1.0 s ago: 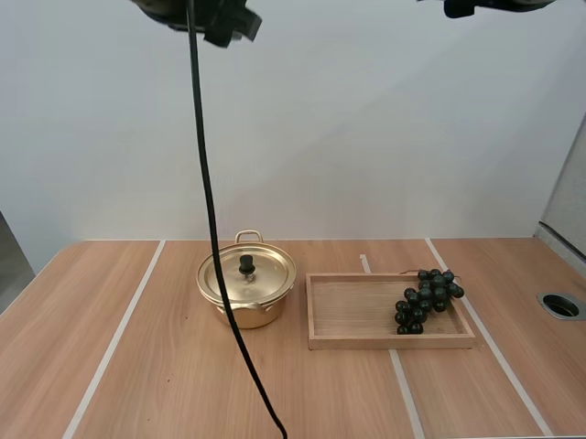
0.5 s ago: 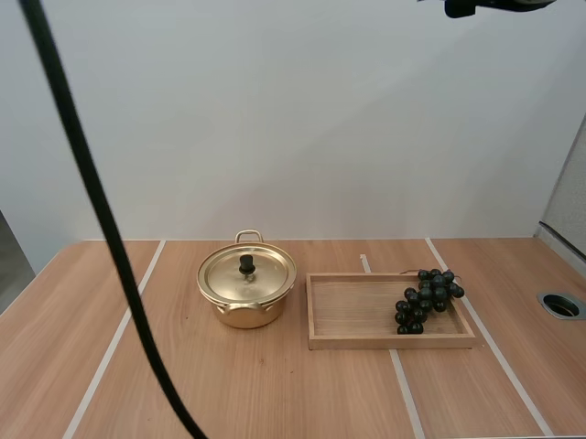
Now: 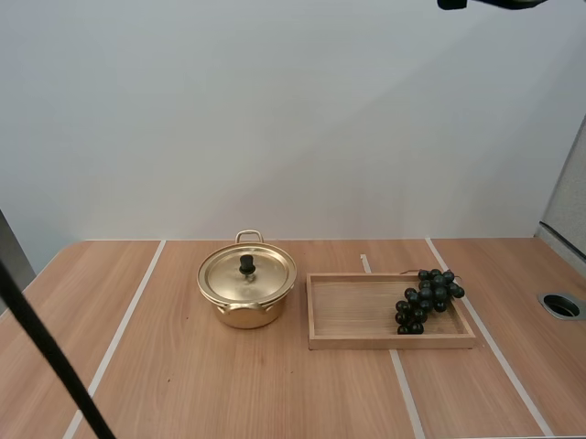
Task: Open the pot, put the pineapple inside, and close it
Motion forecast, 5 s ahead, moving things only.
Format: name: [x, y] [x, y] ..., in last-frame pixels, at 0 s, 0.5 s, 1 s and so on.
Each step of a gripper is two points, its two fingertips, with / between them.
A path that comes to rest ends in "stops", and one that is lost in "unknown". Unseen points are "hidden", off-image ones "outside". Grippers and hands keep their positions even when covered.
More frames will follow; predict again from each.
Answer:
left gripper: outside outside [5, 117]/[113, 123] [58, 241]/[162, 246] [88, 307]/[188, 309] [82, 316]/[183, 315] [73, 320]/[168, 316] [84, 316]/[176, 315] [94, 312]/[184, 314] [103, 308]/[190, 314] [103, 310]/[190, 315]
right gripper: outside outside [432, 161]/[513, 150] [414, 252]/[505, 249] [403, 276]/[500, 281] [411, 292]/[505, 292] [403, 280]/[496, 278] [404, 286]/[494, 284] [405, 293]/[491, 289] [405, 301]/[487, 296] [402, 313]/[480, 308]

